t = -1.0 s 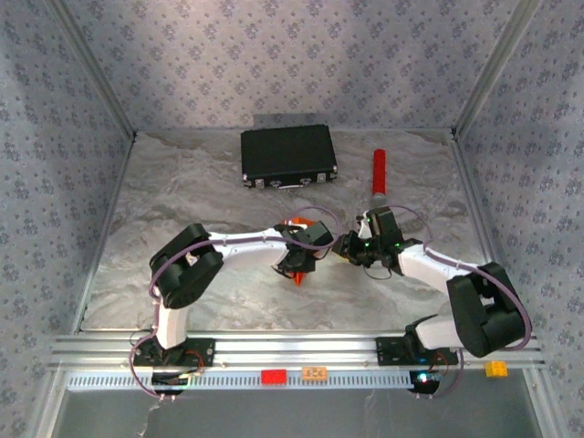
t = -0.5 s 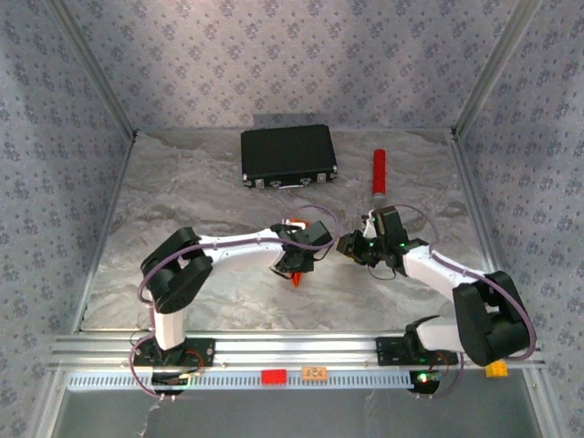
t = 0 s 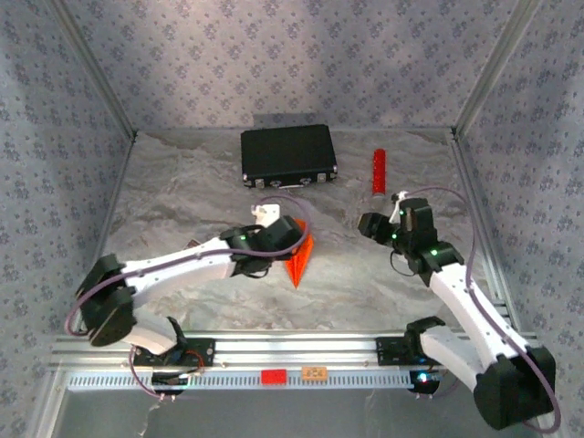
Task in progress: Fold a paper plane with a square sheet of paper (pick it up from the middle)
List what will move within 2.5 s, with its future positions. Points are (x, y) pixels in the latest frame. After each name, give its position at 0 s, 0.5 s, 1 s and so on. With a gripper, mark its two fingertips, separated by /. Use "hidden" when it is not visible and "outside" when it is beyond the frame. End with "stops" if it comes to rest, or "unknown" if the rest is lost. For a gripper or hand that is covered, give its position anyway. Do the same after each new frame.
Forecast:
robot's left gripper: (267, 241)/(283, 240) (170, 217)/(204, 207) (165, 216)/(197, 214) (161, 218)/(192, 214) (164, 211)/(195, 208) (164, 211)/(195, 208)
robot's right gripper: (363, 221)/(378, 226) (405, 214)/(431, 220) (390, 213)/(414, 212) (390, 209)/(421, 210) stops

